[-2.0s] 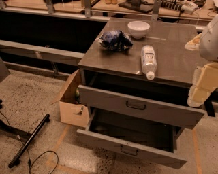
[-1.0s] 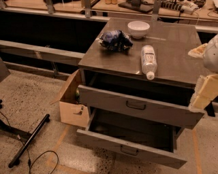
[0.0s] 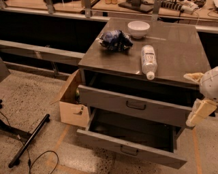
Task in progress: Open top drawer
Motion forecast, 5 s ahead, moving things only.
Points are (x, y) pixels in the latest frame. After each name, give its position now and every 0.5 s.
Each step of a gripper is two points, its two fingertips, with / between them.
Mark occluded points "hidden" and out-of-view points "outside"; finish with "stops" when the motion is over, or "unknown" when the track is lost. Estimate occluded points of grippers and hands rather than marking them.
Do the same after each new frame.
grey top drawer: (140, 98) (140, 98) (140, 98) (140, 98) (140, 98) (139, 98) (139, 102) (138, 105) (138, 106) (138, 106) (138, 107)
robot gripper with yellow fingers: (184, 76)/(188, 124) (181, 84)/(185, 130) (177, 90)/(181, 134) (173, 94)/(177, 134) (170, 96)/(173, 134) (169, 101)/(170, 128) (169, 109)/(170, 124) (170, 116)/(171, 127) (171, 118)/(171, 126) (174, 114)/(176, 128) (178, 104)/(183, 139)

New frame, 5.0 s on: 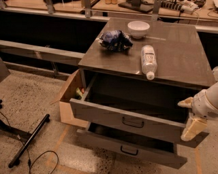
grey top drawer: (138, 107) (138, 107) (138, 107) (138, 107) (138, 107) (138, 107) (138, 107) (137, 110) (136, 114) (135, 118) (135, 120)
robot gripper with yellow fingers: (178, 104)/(183, 139) (178, 109)/(180, 127) (178, 111)/(179, 118) (177, 111)/(177, 114) (174, 111)/(174, 114) (172, 114)/(172, 117) (169, 117)/(170, 120) (171, 122)/(171, 124) (177, 131)/(178, 134) (187, 141)/(188, 145) (187, 140)/(188, 143)

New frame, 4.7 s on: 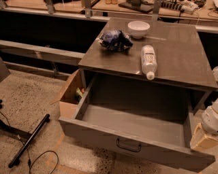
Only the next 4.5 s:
grey top drawer: (135, 120) (135, 120) (135, 121) (134, 121) (134, 123) (133, 125) (132, 130) (132, 131) stops
robot gripper with yellow fingers: (190, 145)/(191, 148) (185, 137)/(186, 140) (178, 135)/(179, 138) (171, 138)/(172, 141) (166, 145)/(167, 148) (167, 148)/(168, 151) (170, 155)/(171, 158) (175, 162)/(176, 165) (181, 153)/(182, 157) (186, 146)/(186, 149)

